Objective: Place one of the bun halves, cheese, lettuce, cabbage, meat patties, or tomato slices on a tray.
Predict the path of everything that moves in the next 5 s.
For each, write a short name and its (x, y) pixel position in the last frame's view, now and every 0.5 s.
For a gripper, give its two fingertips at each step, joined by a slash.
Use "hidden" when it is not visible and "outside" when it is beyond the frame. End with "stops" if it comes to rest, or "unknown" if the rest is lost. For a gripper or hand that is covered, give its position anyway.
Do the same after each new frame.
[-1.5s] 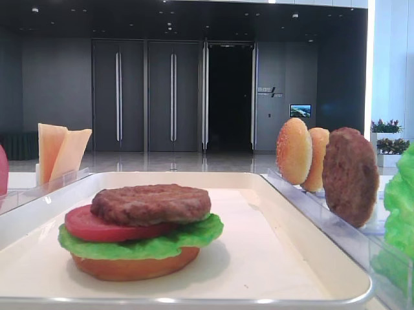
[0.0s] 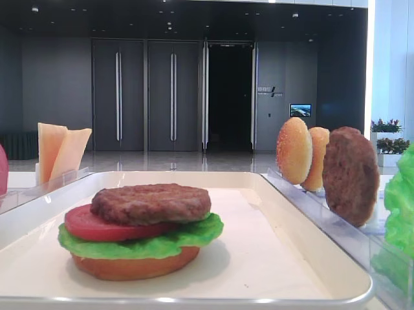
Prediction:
yellow cheese slice: (69, 160) (69, 160) (69, 160) (69, 160) (69, 160) (69, 160) (68, 160) (67, 160) (67, 160) (67, 160) (62, 137)
robot's left gripper: outside outside outside (17, 85)/(41, 85) (53, 99)/(77, 99) (60, 110)/(86, 109) (65, 129)/(93, 128) (61, 149)/(89, 149) (62, 149)/(85, 149) (68, 150)/(70, 150) (63, 123)/(65, 124)

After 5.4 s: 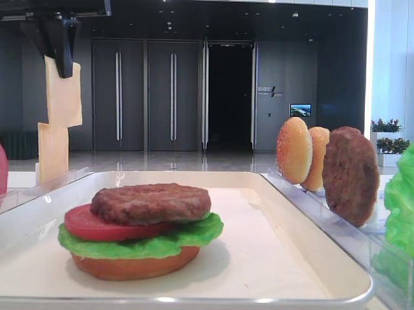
yellow cheese slice: (63, 92) (47, 66) (18, 26) hidden (29, 18) (63, 28) (108, 41) (144, 62) (144, 115) (145, 149) (140, 141)
robot's left gripper: (60, 85)/(62, 85) (45, 60)/(48, 60) outside outside outside outside outside (136, 69)/(138, 64) (138, 119)/(140, 115) (133, 131)/(135, 127) (133, 131)/(135, 127)

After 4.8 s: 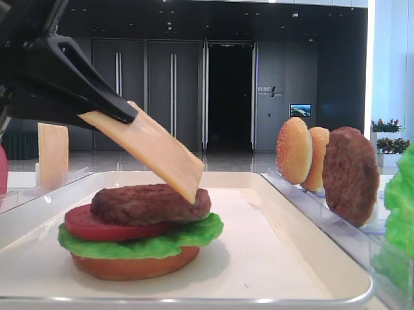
yellow cheese slice: (145, 149) (132, 130) (119, 112) (122, 131) (126, 151) (125, 162) (123, 167) (121, 173) (114, 174) (104, 173) (106, 179)
robot's left gripper: (133, 131)/(135, 127) (133, 131)/(135, 127) (105, 99)/(107, 95) (105, 138)/(106, 134) (110, 138)/(111, 134) (108, 147)/(109, 143) (104, 156)/(112, 134) (104, 158)/(113, 132) (98, 175)/(119, 113) (83, 173)/(114, 118) (77, 181)/(111, 128)

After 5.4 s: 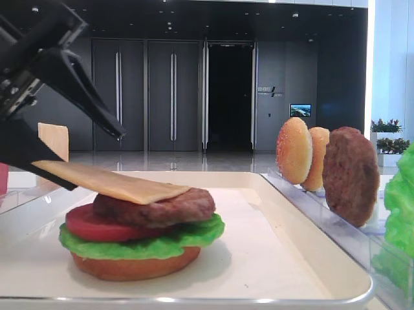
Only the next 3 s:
yellow cheese slice: (114, 182) (127, 188) (135, 192) stops
robot's left gripper: (83, 187)/(121, 144) (100, 174)/(142, 138) (36, 180)/(85, 154) outside/(37, 101) outside outside outside

